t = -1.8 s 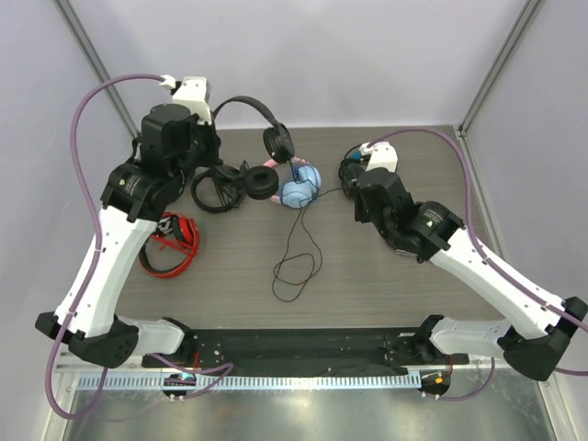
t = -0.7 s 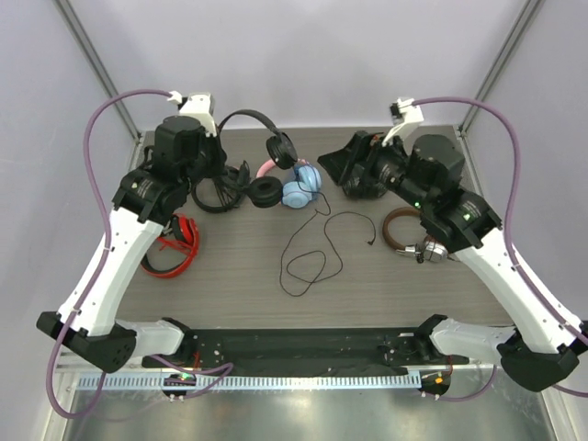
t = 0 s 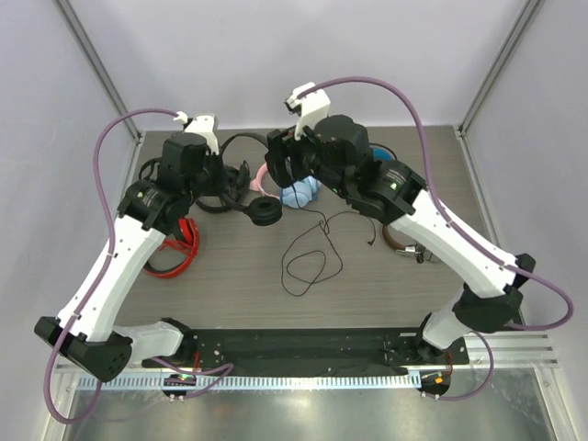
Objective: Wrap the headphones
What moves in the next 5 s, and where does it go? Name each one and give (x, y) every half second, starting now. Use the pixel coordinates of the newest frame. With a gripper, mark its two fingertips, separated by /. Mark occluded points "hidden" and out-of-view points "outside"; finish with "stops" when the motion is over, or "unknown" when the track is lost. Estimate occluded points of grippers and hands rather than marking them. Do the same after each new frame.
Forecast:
black wired headphones: (255, 179) (254, 180) (251, 179) (249, 179) (247, 182) (243, 185) (240, 186) (241, 186) stops
robot's left gripper: (225, 176)/(227, 176) (223, 177)/(225, 177) (219, 176)/(227, 177) (217, 174)/(236, 174) (217, 163)/(233, 165) (213, 164)/(229, 165) (210, 164)/(226, 165) (211, 164)/(227, 165) (197, 160)/(227, 162) (188, 160)/(224, 163) (197, 167)/(221, 169)
robot's right gripper: (267, 157)/(296, 143) (257, 151)/(269, 143) (264, 150)/(266, 149) (267, 146)/(269, 145) (264, 152)/(265, 151) (252, 161)/(280, 141) (252, 149)/(283, 130) (252, 150)/(254, 149) (253, 150)/(257, 148) (256, 149)/(260, 146) (263, 147)/(267, 144)

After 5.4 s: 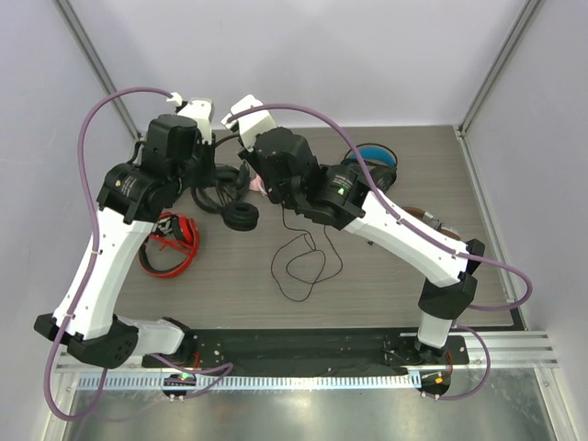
black wired headphones: (245, 183) (248, 182) (247, 183) (240, 176) (225, 155) (211, 138) (196, 132) (181, 129) (198, 136) (226, 137) (239, 127)
robot's left gripper: (207, 167)/(214, 168) (210, 171)/(212, 172) (195, 167)/(212, 169) (206, 169)/(208, 169) (182, 150)/(184, 150) (173, 146)/(175, 145) (163, 146)/(164, 145) (147, 142)/(149, 141) (166, 144)/(168, 143) (201, 145)/(202, 144) (228, 140)/(229, 139)
robot's right gripper: (262, 145)/(265, 143) (261, 146)/(264, 143) (264, 145)/(268, 143) (253, 153)/(279, 135) (311, 158)/(356, 139) (289, 193)/(323, 173) (280, 208)/(313, 186) (280, 198)/(283, 197) (313, 154)/(313, 154) (312, 146)/(312, 146) (280, 149)/(280, 149)

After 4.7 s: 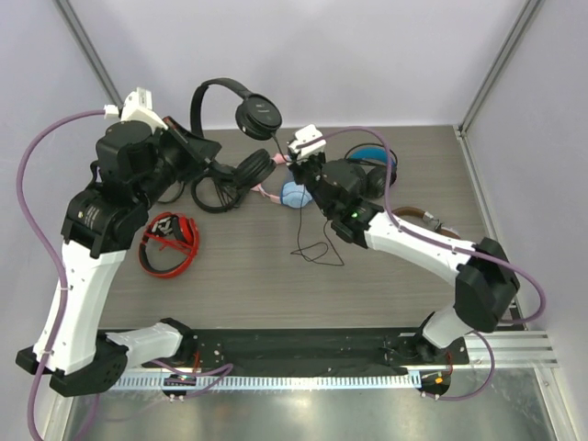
black wired headphones: (238, 134) (241, 120) (225, 105) (215, 107) (217, 102) (213, 103) (218, 110) (210, 108) (203, 112) (205, 116) (219, 126)
robot's left gripper: (217, 145)/(218, 144) (236, 138)/(237, 137) (227, 125)/(228, 123) (213, 127)/(214, 125) (219, 126)/(219, 125) (218, 129)/(218, 127) (224, 135)/(224, 134) (209, 135)/(209, 133) (190, 138)/(191, 136) (193, 140)/(194, 139) (197, 147)/(198, 145)
robot's right gripper: (291, 147)/(291, 147) (279, 162)/(279, 162) (273, 173)/(273, 173) (284, 172)/(284, 172) (249, 189)/(249, 189) (248, 191)/(249, 190) (256, 175)/(256, 175) (239, 213)/(239, 213) (230, 224)/(231, 224) (222, 230)/(222, 230) (217, 234)/(217, 234)

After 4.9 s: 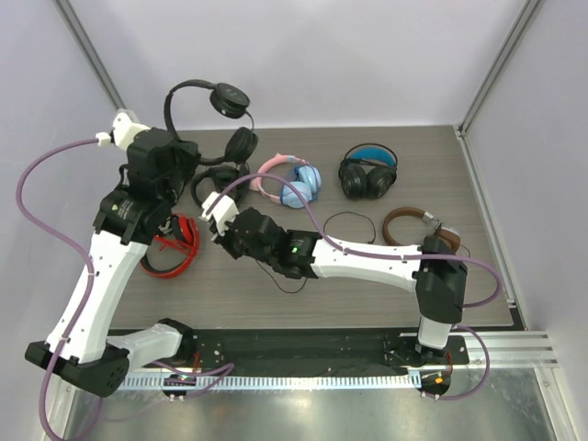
black wired headphones: (215, 122) (235, 140) (241, 151) (250, 167) (258, 183) (264, 197) (271, 205) (275, 204) (281, 196) (286, 185) (286, 171)
robot's left gripper: (193, 145)/(194, 144) (200, 154)/(202, 153) (202, 161)/(203, 160) (213, 170)/(215, 169) (222, 180)/(224, 180) (233, 189)/(235, 189) (242, 193)/(244, 193) (248, 192)/(250, 193) (258, 182)/(259, 182) (266, 174)/(267, 174) (266, 161)/(268, 161)
robot's right gripper: (217, 235)/(217, 234) (231, 230)/(231, 230) (250, 221)/(250, 220) (278, 188)/(278, 188) (289, 167)/(289, 167) (300, 155)/(300, 155) (306, 164)/(306, 163) (320, 165)/(320, 165) (322, 171)/(322, 170) (321, 178)/(323, 177) (313, 195)/(316, 194)

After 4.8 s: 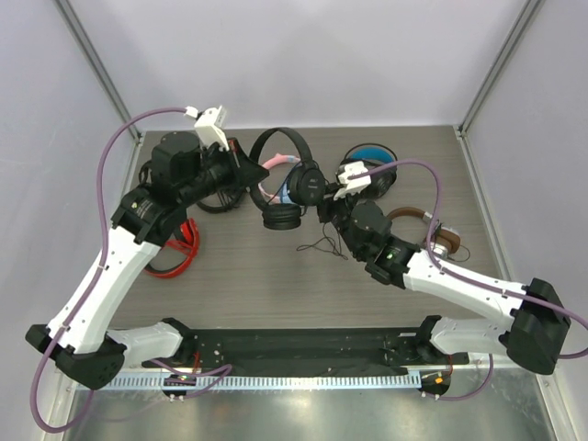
black wired headphones: (288, 178) (285, 162) (282, 146) (277, 136) (265, 134) (253, 137) (253, 143) (254, 149) (262, 165) (269, 175) (277, 181)
robot's left gripper: (267, 171)/(268, 171) (261, 155)/(262, 155) (260, 148)/(262, 148) (261, 147)/(262, 145) (240, 145)/(241, 144) (223, 146)/(224, 145) (217, 147)/(219, 146) (222, 157)/(223, 156) (232, 166)/(233, 166) (240, 171)/(241, 171) (246, 176)/(247, 176)
robot's right gripper: (316, 185)/(318, 185) (312, 198)/(312, 198) (296, 205)/(296, 205) (270, 217)/(270, 217) (250, 234)/(250, 234) (242, 241)/(242, 240) (234, 252)/(235, 250) (243, 249)/(245, 247) (274, 207)/(274, 207) (290, 191)/(291, 191) (302, 164)/(303, 164)

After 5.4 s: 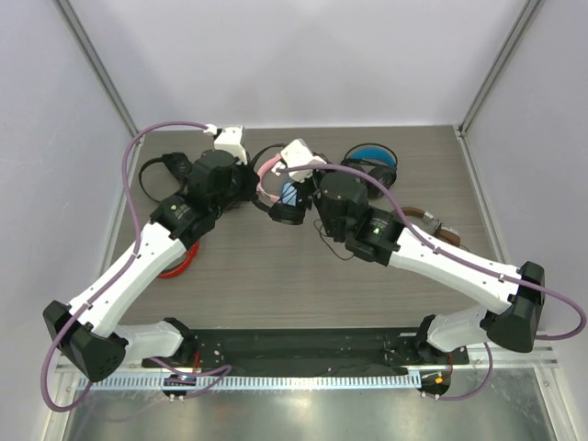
black wired headphones: (284, 185) (289, 182) (294, 178) (299, 173) (297, 151) (285, 136) (270, 133) (259, 135) (250, 136) (256, 145) (261, 154)
robot's left gripper: (256, 177)/(257, 177) (263, 182)/(265, 182) (271, 174)/(273, 174) (281, 168)/(282, 168) (283, 150)/(284, 150) (269, 140)/(270, 139) (241, 143)/(242, 142) (224, 143)/(226, 142) (220, 151)/(222, 150) (228, 158)/(229, 157) (229, 167)/(231, 166)
robot's right gripper: (321, 154)/(323, 153) (345, 148)/(348, 146) (338, 171)/(341, 169) (326, 179)/(330, 179) (314, 191)/(315, 191) (288, 212)/(288, 212) (264, 227)/(264, 227) (253, 243)/(253, 243) (244, 244)/(244, 244) (232, 249)/(232, 249) (248, 221)/(248, 221)

